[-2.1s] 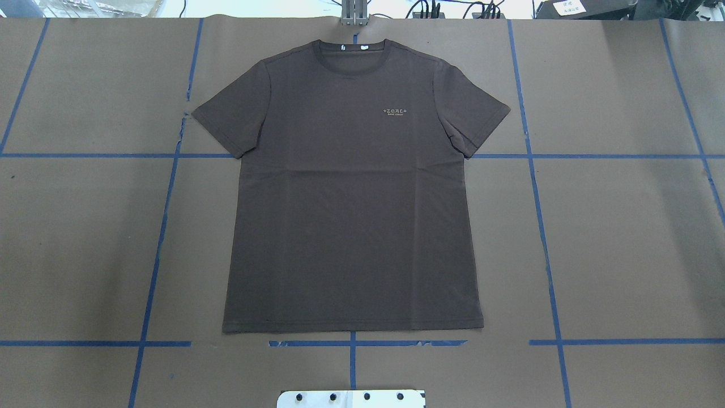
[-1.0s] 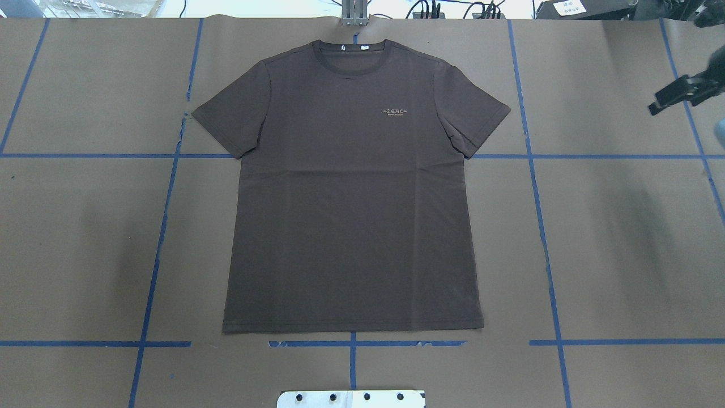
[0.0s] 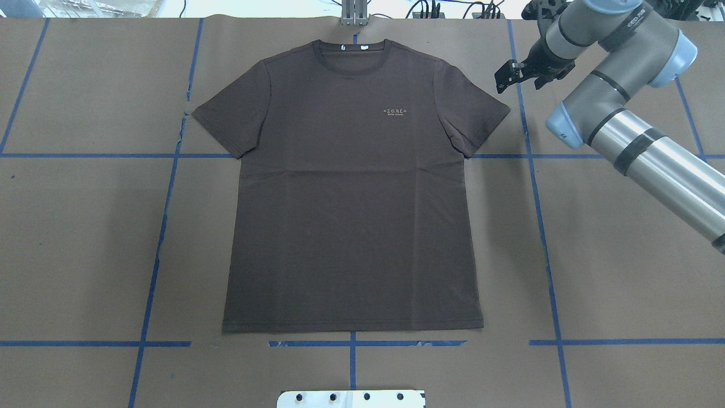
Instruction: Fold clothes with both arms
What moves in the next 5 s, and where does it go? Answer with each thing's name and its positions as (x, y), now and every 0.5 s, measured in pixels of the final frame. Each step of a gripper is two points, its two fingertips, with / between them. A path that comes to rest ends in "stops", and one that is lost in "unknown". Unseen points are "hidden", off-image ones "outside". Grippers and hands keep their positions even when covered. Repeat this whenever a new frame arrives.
robot's left gripper: outside outside outside outside outside outside outside (2, 34)/(44, 43) (114, 63)/(153, 63) (168, 89)/(205, 85) (184, 103)/(221, 100)
robot's right gripper: (499, 90)/(534, 87) (489, 104)/(523, 99) (490, 109)/(518, 105) (496, 109)/(507, 107) (479, 90)/(479, 90) (416, 86)/(417, 86) (395, 96)/(397, 96) (395, 96)/(423, 92) (449, 100)/(488, 100) (459, 99)/(499, 104) (451, 102)/(490, 109)

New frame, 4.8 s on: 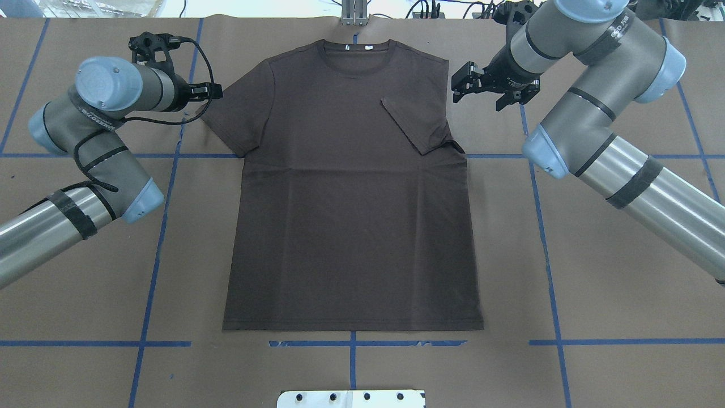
robot's left gripper: (180, 99)/(217, 95) (186, 107)/(222, 104) (185, 110)/(219, 108) (192, 110)/(214, 109) (203, 108)/(209, 108) (220, 99)/(221, 99) (272, 76)/(273, 75) (306, 87)/(307, 87) (311, 87)/(321, 85) (291, 97)/(327, 93) (234, 110)/(275, 115)
robot's right gripper: (455, 100)/(494, 107) (448, 104)/(487, 111) (451, 102)/(491, 109) (453, 99)/(493, 105) (457, 97)/(497, 103) (462, 97)/(502, 101) (473, 101)/(512, 101) (473, 101)/(513, 100) (474, 102)/(513, 102) (475, 140)/(516, 140) (456, 238)/(498, 236)

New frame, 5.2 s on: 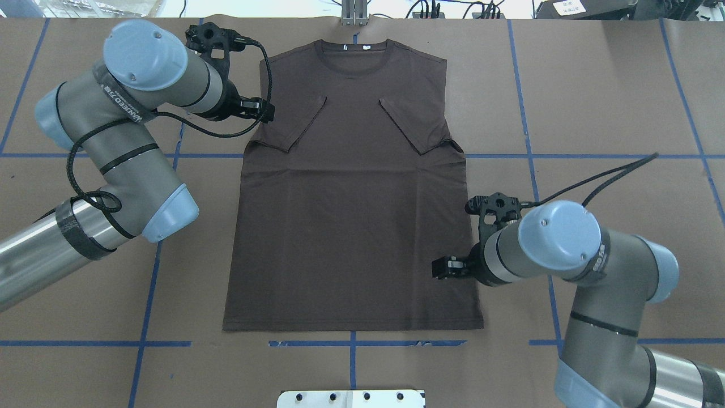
robot's left gripper: (224, 112)/(266, 118) (219, 111)/(262, 117) (217, 110)/(261, 116) (214, 107)/(258, 113) (211, 109)/(255, 115) (182, 173)/(226, 165) (206, 282)/(248, 264) (213, 325)/(255, 306) (213, 332)/(251, 315) (214, 331)/(243, 317) (229, 324)/(231, 323)
robot's right gripper: (442, 273)/(485, 273) (456, 306)/(497, 310) (461, 310)/(498, 314) (472, 319)/(478, 319) (472, 319)/(473, 319) (468, 313)/(470, 313) (472, 307)/(474, 307) (471, 304)/(472, 304) stops

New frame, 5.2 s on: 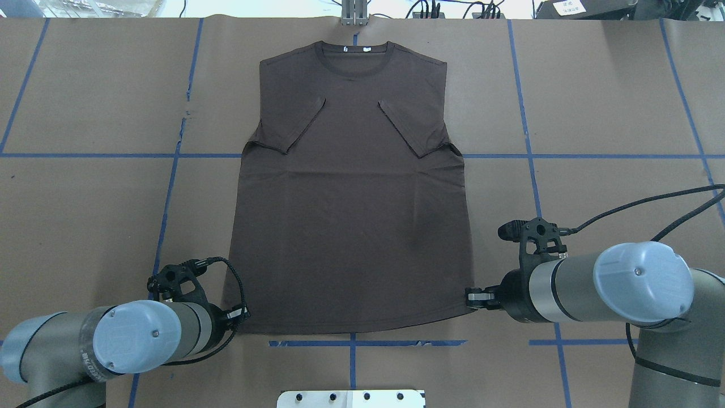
dark brown T-shirt: (352, 194) (358, 214) (369, 256) (370, 246) (368, 218) (366, 189) (367, 180) (369, 173) stops
robot's left gripper: (231, 323)/(231, 323) (223, 329)/(224, 329) (229, 381)/(231, 381) (237, 371)/(239, 371) (243, 243)/(244, 243) (242, 151)/(243, 151) (244, 127)/(245, 127) (243, 123)/(244, 122) (260, 113)/(261, 112) (252, 110)/(266, 106) (234, 104)/(272, 93)
robot's right gripper: (470, 302)/(471, 302) (498, 324)/(499, 324) (519, 375)/(521, 375) (500, 301)/(501, 301) (500, 196)/(502, 197) (484, 133)/(485, 133) (478, 106)/(479, 106) (480, 95)/(481, 95) (467, 85)/(468, 86) (461, 91)/(477, 95) (459, 123)/(495, 132)

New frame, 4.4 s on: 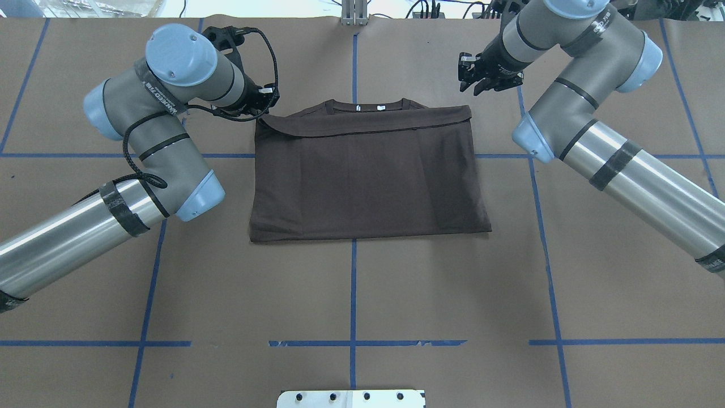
dark brown T-shirt: (368, 173) (368, 173) (368, 173) (368, 173) (369, 175) (384, 198) (414, 243) (445, 288) stops
robot's left gripper: (257, 112)/(265, 109) (236, 105)/(270, 95) (234, 102)/(274, 90) (234, 101)/(273, 89) (234, 100)/(273, 88) (234, 100)/(274, 87) (233, 104)/(272, 90) (240, 147)/(279, 130) (278, 254)/(310, 232) (289, 296)/(318, 274) (293, 295)/(321, 274)
robot's right gripper: (461, 89)/(474, 92) (458, 109)/(491, 117) (470, 179)/(506, 187) (466, 218)/(499, 223) (481, 219)/(484, 219) (499, 271)/(499, 271) (538, 395)/(539, 395) (501, 385)/(526, 379) (480, 292)/(520, 291) (477, 275)/(516, 275) (476, 271)/(515, 272)

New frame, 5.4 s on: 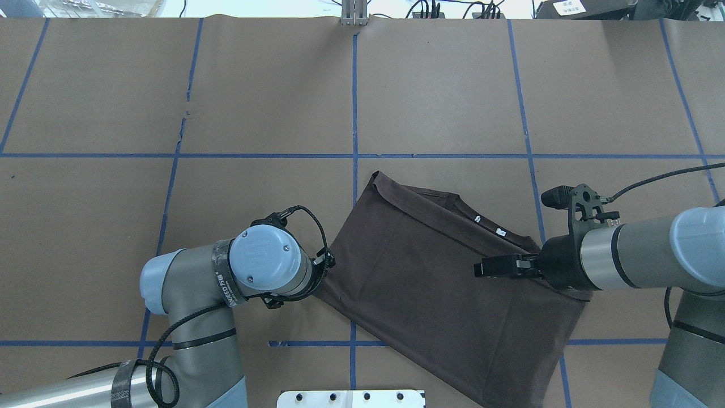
dark brown T-shirt: (446, 290) (446, 290) (446, 290) (443, 289) (402, 267) (365, 232) (361, 212) (356, 198) stops
robot's left gripper: (294, 294)/(322, 273) (296, 291)/(319, 274) (303, 284)/(311, 278) (306, 278)/(307, 277) (275, 217)/(277, 216) (259, 146)/(260, 145) (295, 102)/(296, 102) (300, 89)/(304, 87) (268, 72)/(303, 62) (218, 96)/(261, 87) (210, 104)/(253, 94)
robot's right gripper: (476, 270)/(515, 271) (476, 270)/(515, 272) (477, 269)/(516, 271) (478, 267)/(517, 268) (480, 265)/(519, 267) (481, 262)/(519, 264) (481, 261)/(520, 263) (482, 258)/(521, 261) (468, 244)/(508, 246) (413, 256)/(457, 250) (392, 282)/(434, 274)

